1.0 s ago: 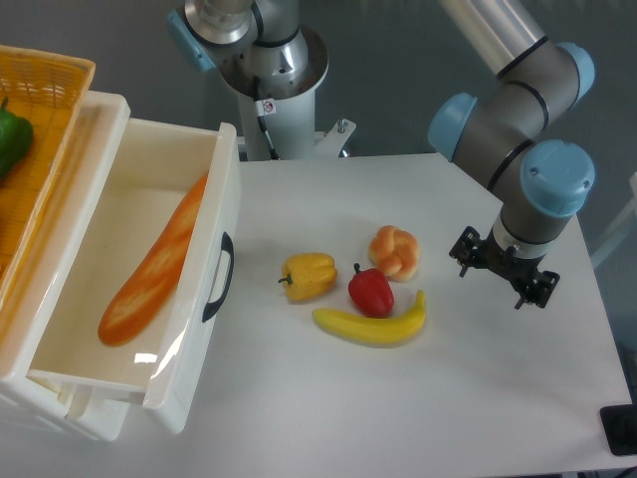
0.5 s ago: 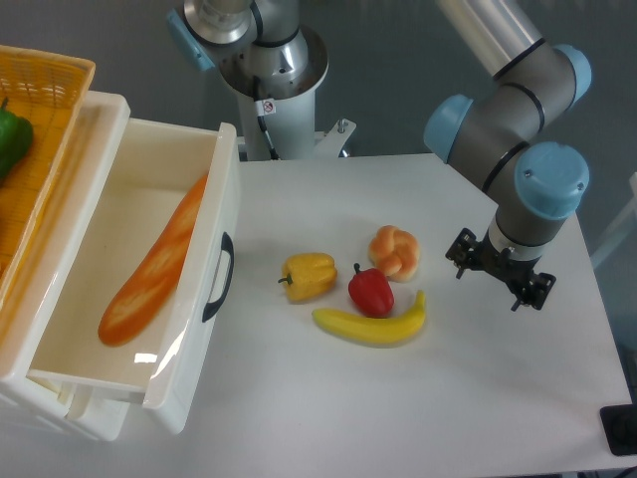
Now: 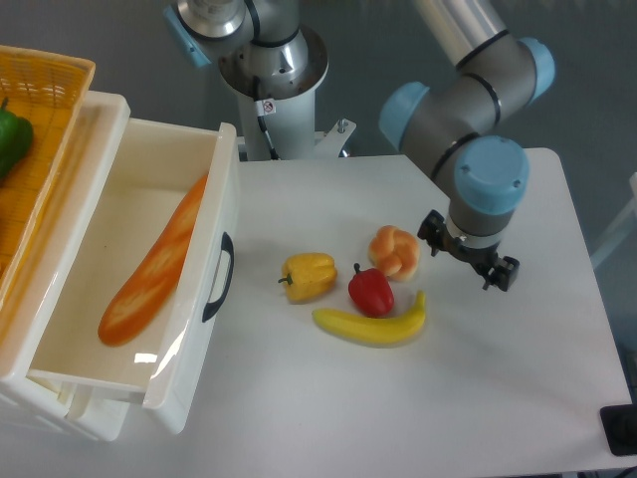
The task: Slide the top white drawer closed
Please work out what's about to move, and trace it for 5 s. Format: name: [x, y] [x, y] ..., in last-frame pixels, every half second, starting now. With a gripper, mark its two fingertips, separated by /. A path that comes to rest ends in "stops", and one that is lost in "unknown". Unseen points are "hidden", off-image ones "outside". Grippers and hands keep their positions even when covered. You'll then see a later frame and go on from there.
white drawer with black handle: [139, 271] [139, 271] [139, 271] [139, 271] [139, 271] [137, 271] [135, 270] [132, 270] [117, 267] [101, 264] [84, 261]
orange baguette: [155, 265] [155, 265] [155, 265] [155, 265] [155, 265] [152, 265] [149, 264] [146, 264] [124, 261] [99, 257] [79, 255]
gripper: [485, 282]/[438, 251] [455, 266]/[405, 242] [374, 279]/[364, 276] [314, 281]/[313, 281] [270, 306]/[270, 306] [240, 287]/[240, 287] [233, 280]/[233, 280] [225, 275]/[225, 275] [206, 271]/[206, 271] [179, 268]/[179, 268] [153, 265]/[153, 265]

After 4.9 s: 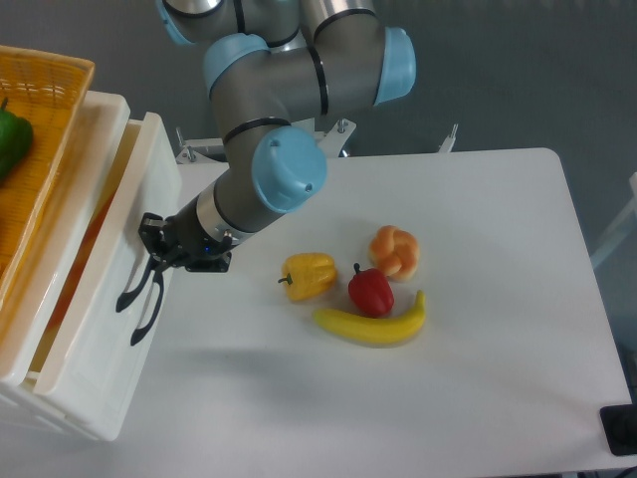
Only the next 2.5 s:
white drawer with black handle: [88, 262] [75, 259] stops
gripper: [160, 266]/[160, 266] [138, 265]/[138, 265] [152, 269]/[137, 262] [243, 276]/[200, 262] [329, 268]/[273, 258] [448, 287]/[392, 283]

